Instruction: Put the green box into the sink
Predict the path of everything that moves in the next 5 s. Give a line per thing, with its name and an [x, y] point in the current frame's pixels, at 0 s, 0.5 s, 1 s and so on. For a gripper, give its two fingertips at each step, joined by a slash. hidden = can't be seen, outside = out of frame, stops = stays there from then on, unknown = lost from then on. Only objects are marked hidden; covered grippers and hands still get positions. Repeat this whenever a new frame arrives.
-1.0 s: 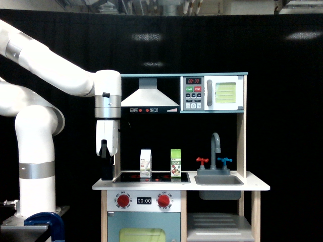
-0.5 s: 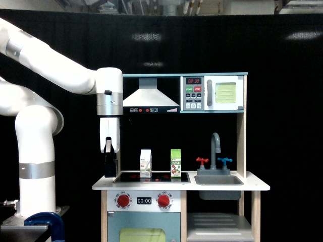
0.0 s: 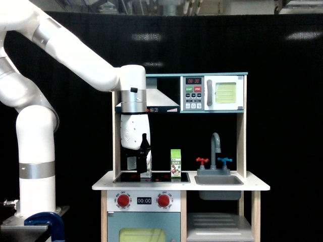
green juice carton: [176, 163] [176, 163] [176, 163] [176, 163] [176, 163] [176, 163] [176, 163] [176, 163] [176, 163] [177, 162] [199, 161]
gripper: [128, 166]/[142, 171] [135, 166]/[159, 170] [140, 162]/[167, 165] [145, 156]/[172, 159] [150, 155]/[176, 158] [158, 155]/[183, 158] [163, 156]/[187, 159] [165, 159]/[188, 162] [166, 161]/[188, 164] [176, 163]/[181, 163] [197, 163]/[197, 163]

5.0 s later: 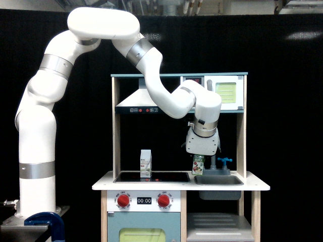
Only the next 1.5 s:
green juice carton: [199, 161] [214, 162] [213, 172] [215, 188]
gripper: [197, 163]/[197, 163] [212, 164]/[212, 164] [204, 163]/[223, 165] [198, 160]/[222, 163]

